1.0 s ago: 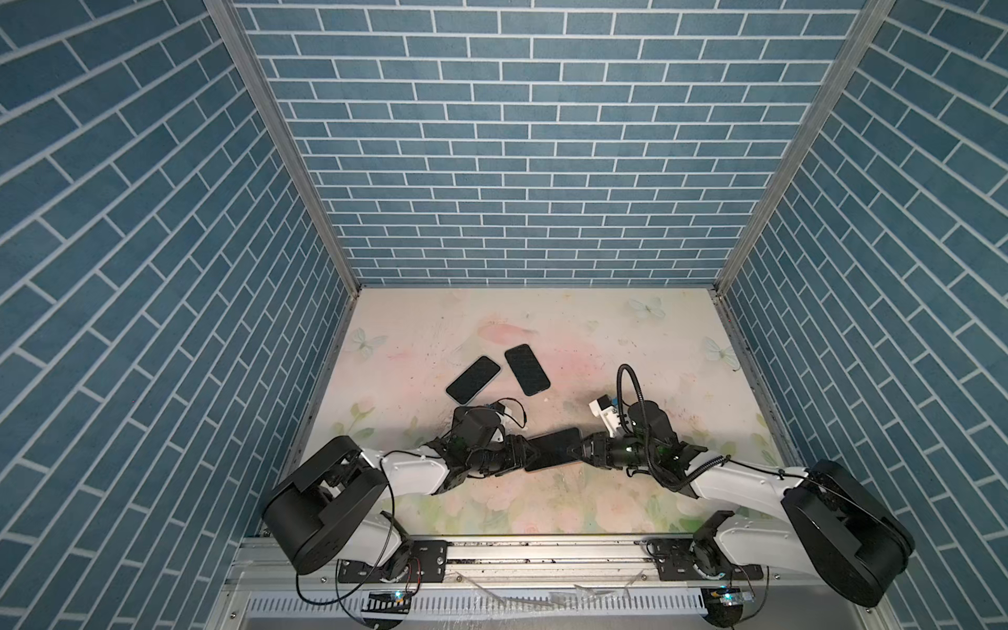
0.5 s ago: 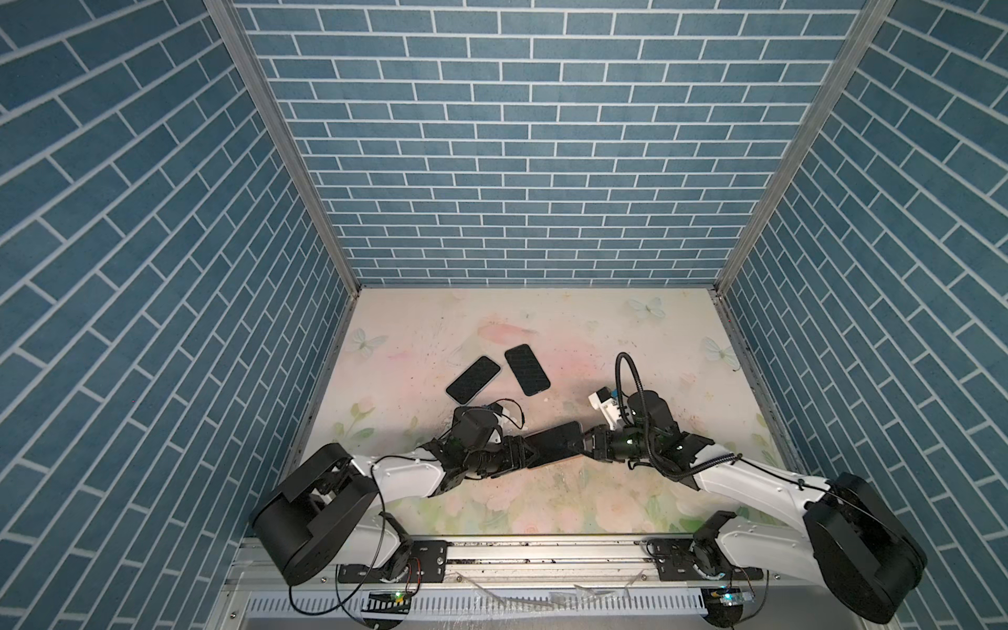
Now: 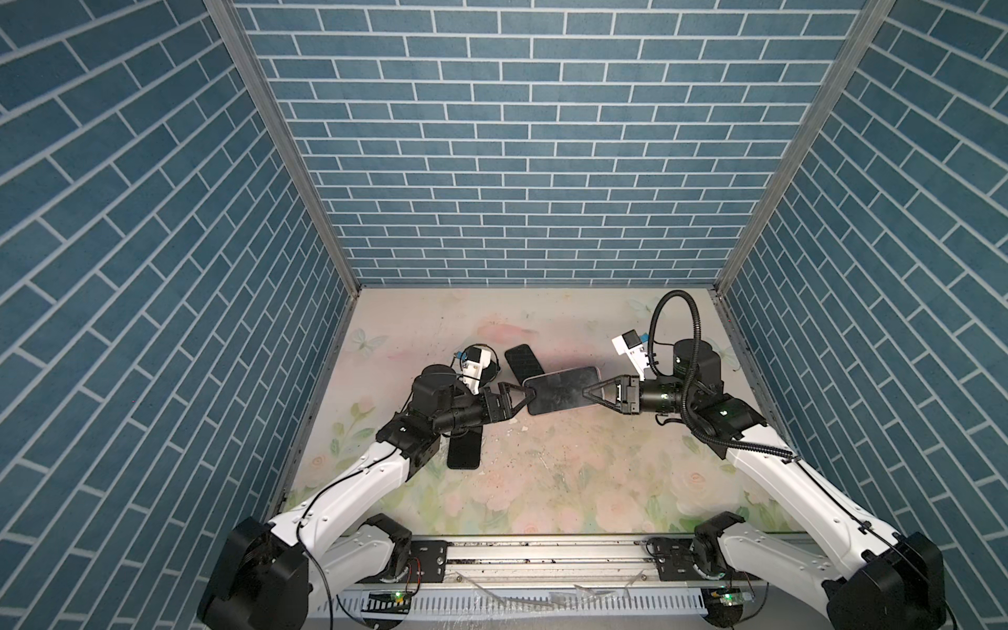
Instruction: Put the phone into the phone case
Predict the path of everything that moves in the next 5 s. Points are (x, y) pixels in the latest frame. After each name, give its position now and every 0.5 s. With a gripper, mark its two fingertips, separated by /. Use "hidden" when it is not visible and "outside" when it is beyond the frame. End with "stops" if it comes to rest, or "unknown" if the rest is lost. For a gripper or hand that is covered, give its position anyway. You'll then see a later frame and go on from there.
black phone in case: (562, 391) (561, 390) (559, 389) (564, 397) (565, 397) (564, 402) (563, 401) (559, 409) (543, 431) (519, 452) (495, 472)
robot's left gripper: (512, 400)/(534, 394) (548, 384)/(553, 383) (555, 381)/(555, 381) (559, 387)/(560, 387) (559, 387)/(560, 387) (559, 393)/(560, 393) (559, 392)/(560, 392) (557, 391)/(559, 390) (463, 371)/(495, 367) (407, 396)/(450, 386) (401, 409)/(444, 399)
robot's right gripper: (584, 392)/(585, 392) (582, 394)/(582, 394) (582, 388)/(582, 388) (580, 366)/(579, 367) (580, 366)/(580, 366) (601, 372)/(604, 370) (593, 395)/(596, 395) (585, 398)/(586, 398) (567, 433)/(568, 433) (518, 485)/(521, 485) (489, 482)/(492, 483)

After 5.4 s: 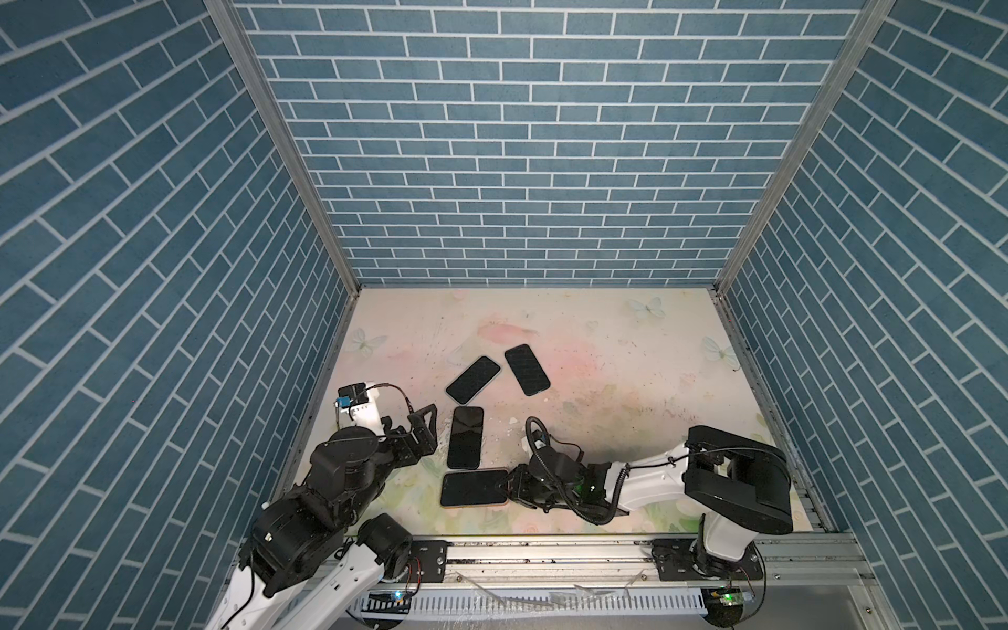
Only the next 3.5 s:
robot's left gripper: (394, 417)/(436, 408) (391, 422)/(434, 411) (385, 407)/(432, 400) (368, 376)/(415, 370) (380, 392)/(420, 389) (394, 370)/(432, 370) stops
robot's right gripper: (495, 486)/(502, 489) (500, 486)/(512, 491) (550, 410)/(577, 412) (699, 359)/(742, 374) (694, 387)/(731, 400) (672, 369)/(709, 374) stops

